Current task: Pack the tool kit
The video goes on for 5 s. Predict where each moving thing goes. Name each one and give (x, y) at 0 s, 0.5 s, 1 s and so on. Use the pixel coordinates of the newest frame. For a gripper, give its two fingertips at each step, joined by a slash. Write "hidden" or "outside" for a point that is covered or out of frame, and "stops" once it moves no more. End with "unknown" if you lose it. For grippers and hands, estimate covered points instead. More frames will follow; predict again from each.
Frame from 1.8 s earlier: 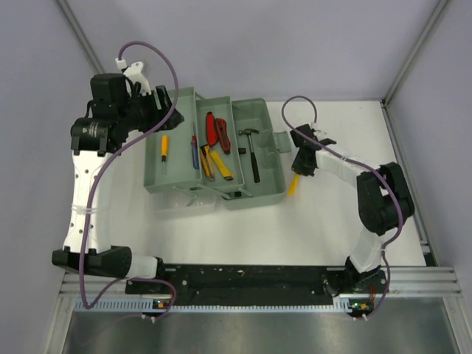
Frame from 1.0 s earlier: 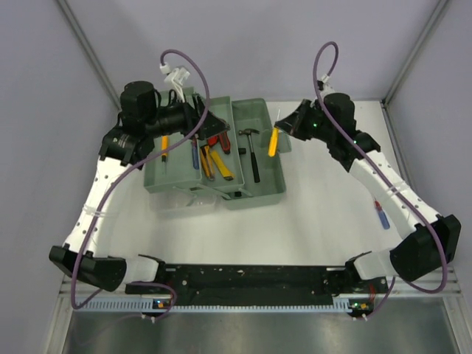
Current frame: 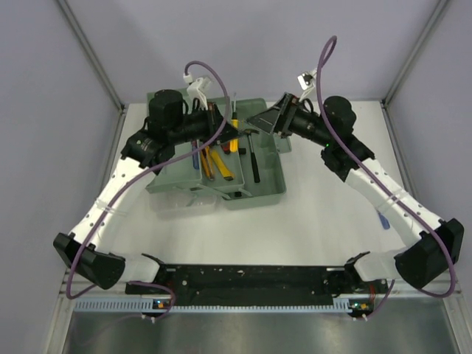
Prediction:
yellow-handled screwdriver: (234, 125) (176, 138) (175, 146) (171, 151) stops
blue and red screwdriver: (380, 209) (380, 209) (380, 209) (380, 209) (380, 209) (375, 210) (360, 211) (349, 214) (342, 218) (335, 223) (329, 223)
orange-yellow screwdriver: hidden (164, 153) (163, 153) (160, 153) (155, 153) stops
robot's left gripper: (238, 132)/(240, 132) (175, 143)/(179, 142) (171, 156)/(176, 155) (165, 150)/(180, 149) (167, 140)/(188, 138) (171, 139)/(192, 138) (176, 134)/(197, 133) stops
robot's right gripper: (248, 117)/(257, 119) (328, 153)/(341, 165) (367, 170)/(378, 185) (383, 175)/(396, 195) (383, 188)/(396, 208) (372, 195)/(382, 211) (354, 194)/(365, 205) (339, 192)/(351, 202) (332, 199)/(348, 206) (322, 203)/(339, 208) (317, 210)/(330, 211)

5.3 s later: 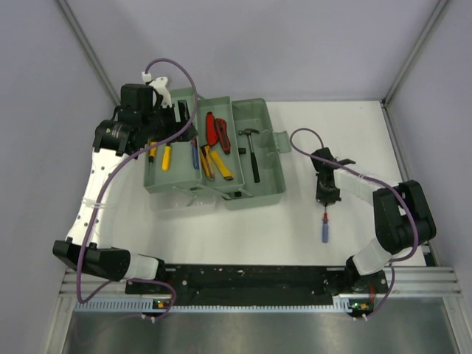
blue and red screwdriver: (325, 222) (321, 213) (317, 211) (294, 161) (272, 126) (254, 109) (206, 116) (176, 127) (181, 142) stops
robot's left gripper: (174, 134)/(196, 132) (173, 133)/(195, 132) (176, 134)/(197, 132) (218, 134)/(231, 139) (249, 135)/(255, 140) (256, 133)/(256, 133) (209, 126)/(212, 125) (182, 146)/(186, 146) (177, 152)/(190, 150) (142, 138)/(161, 130) (130, 172)/(141, 158)
robot's right gripper: (326, 204)/(326, 204) (314, 194)/(330, 196) (316, 215)/(319, 215) (292, 159)/(293, 159) (257, 122)/(258, 122) (251, 115)/(250, 115) (264, 117)/(277, 124) (273, 140)/(287, 149) (273, 148)/(287, 157) (275, 148)/(289, 158) (274, 152)/(289, 162)

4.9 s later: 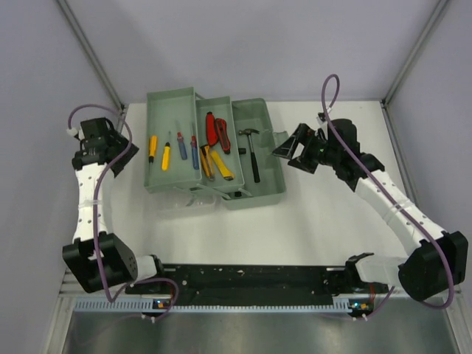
yellow-handled screwdriver: (167, 151) (167, 151) (167, 151) (168, 151) (170, 150) (186, 142) (184, 139) (183, 141) (185, 144) (188, 145) hidden
blue and red screwdriver: (181, 142) (181, 142) (181, 142) (182, 141) (184, 140) (200, 132) (201, 131) (200, 133) (201, 135) (204, 136) hidden
green toolbox with clear lid: (215, 150) (215, 150) (215, 150) (216, 150) (217, 150) (215, 147) (208, 145) (203, 145) (200, 144) stops
orange-yellow screwdriver: (153, 153) (153, 153) (153, 153) (154, 153) (156, 152) (172, 143) (172, 139) (171, 139) hidden hidden hidden
robot's left gripper: (123, 166)/(135, 151) (145, 166)/(152, 157) (149, 164)/(154, 160) (152, 160)/(154, 159) (151, 157)/(151, 157) (147, 138)/(147, 138) (147, 122)/(147, 122) (151, 112)/(151, 112) (165, 108)/(165, 108) (179, 108)/(179, 108) (207, 109)/(208, 109)
robot's right gripper: (274, 151)/(289, 161) (274, 153)/(289, 163) (279, 162)/(294, 172) (288, 173)/(303, 184) (289, 184)/(302, 193) (279, 185)/(291, 192) (267, 187)/(280, 193) (254, 182)/(266, 188) (249, 177)/(261, 184) stops

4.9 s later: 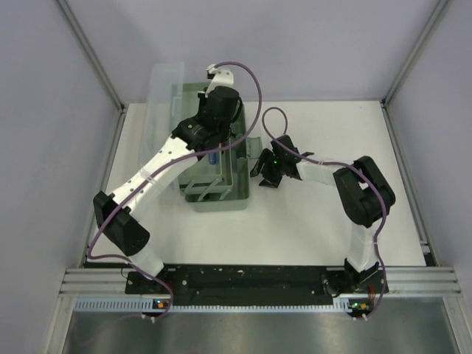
yellow-handled screwdriver: hidden hidden (181, 144) (186, 147) (195, 151) (202, 153) stops
blue and red screwdriver: hidden (204, 136) (201, 136) (205, 137) (211, 143) stops
green toolbox with clear lid: (199, 143) (198, 143) (196, 143) (200, 143) (206, 145) (212, 150) stops
orange-yellow screwdriver: hidden hidden (172, 144) (177, 146) (189, 150) (194, 151) (190, 151) stops
robot's left gripper: (205, 108)/(205, 108) (174, 94)/(200, 95) (126, 102)/(153, 92) (140, 118)/(160, 105) (174, 124)/(188, 114) (176, 132)/(191, 123) (167, 146)/(185, 137) (170, 144)/(186, 135) stops
robot's right gripper: (248, 176)/(259, 184) (247, 177)/(257, 184) (244, 177)/(255, 185) (245, 177)/(255, 185) (245, 177)/(255, 185) (255, 178)/(266, 186) (260, 163)/(273, 172) (250, 147)/(257, 156) (248, 139)/(251, 147) (247, 143)/(249, 150) (244, 144)/(246, 153)

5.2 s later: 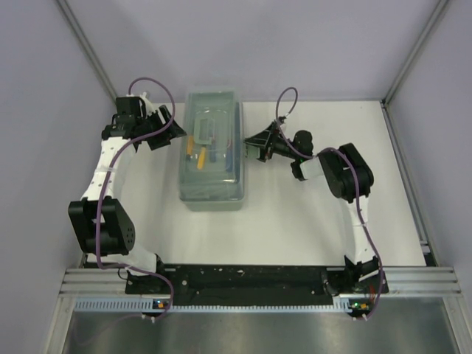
robot's right gripper: (243, 141)/(243, 150) (243, 141)/(245, 150) (242, 142)/(248, 149) (242, 142)/(249, 148) (242, 142)/(249, 148) (241, 138)/(248, 146) (244, 142)/(246, 145) (241, 141)/(243, 143) (246, 136)/(249, 138) (257, 150)/(260, 151) (254, 153)/(256, 154)

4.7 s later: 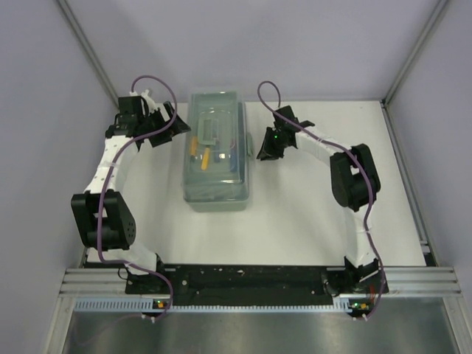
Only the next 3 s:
robot's left gripper: (173, 140)/(191, 130) (178, 139)/(192, 131) (183, 136)/(193, 130) (178, 137)/(194, 128) (155, 145)/(179, 135) (148, 180)/(173, 173) (142, 190)/(168, 182)
robot's right gripper: (257, 158)/(260, 159) (252, 152)/(253, 153) (247, 156)/(248, 156) (264, 157)/(265, 158) (307, 147)/(317, 151) (349, 162)/(371, 173) (367, 178)/(393, 195)

